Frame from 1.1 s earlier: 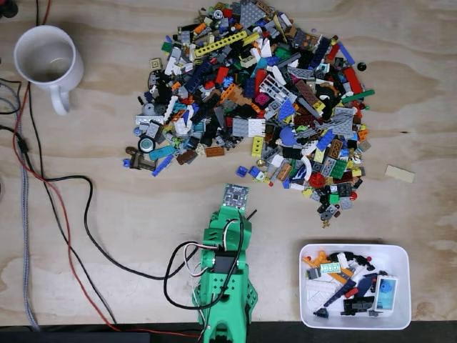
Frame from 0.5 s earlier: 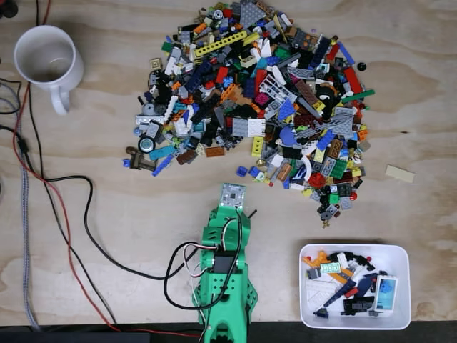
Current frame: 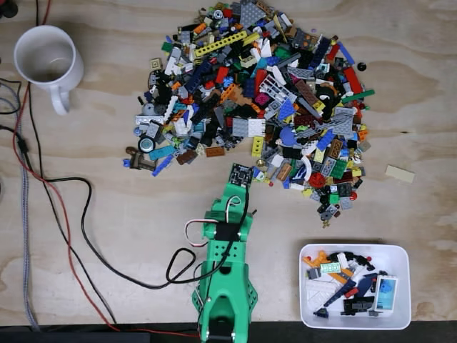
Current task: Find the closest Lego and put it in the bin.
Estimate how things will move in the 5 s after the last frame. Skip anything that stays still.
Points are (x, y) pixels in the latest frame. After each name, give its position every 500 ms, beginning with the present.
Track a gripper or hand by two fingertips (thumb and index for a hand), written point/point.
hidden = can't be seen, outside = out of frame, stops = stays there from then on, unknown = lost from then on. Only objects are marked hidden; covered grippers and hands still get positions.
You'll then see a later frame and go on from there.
human hand: outside outside (94, 342)/(71, 334) (104, 342)/(73, 332) (117, 341)/(74, 329) outside outside outside outside outside outside
gripper: (235, 215)/(232, 213) (234, 192)/(225, 188) (245, 186)/(237, 182) (248, 181)/(239, 177) (249, 176)/(244, 173) (245, 188)/(237, 185) (217, 220)/(209, 217) (210, 221)/(201, 218) (212, 217)/(203, 214) stops

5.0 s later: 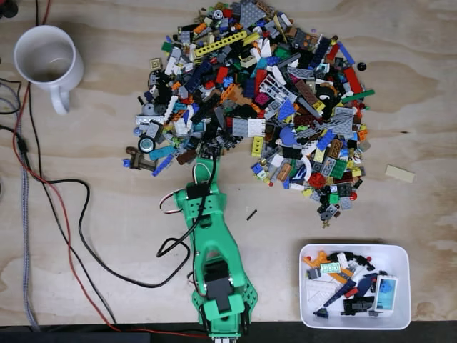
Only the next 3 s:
gripper: (213, 213)/(207, 212) (245, 200)/(239, 197) (308, 227)/(303, 222) (342, 284)/(338, 277) (343, 249)/(343, 249) (246, 210)/(246, 210) (222, 222)/(222, 222)

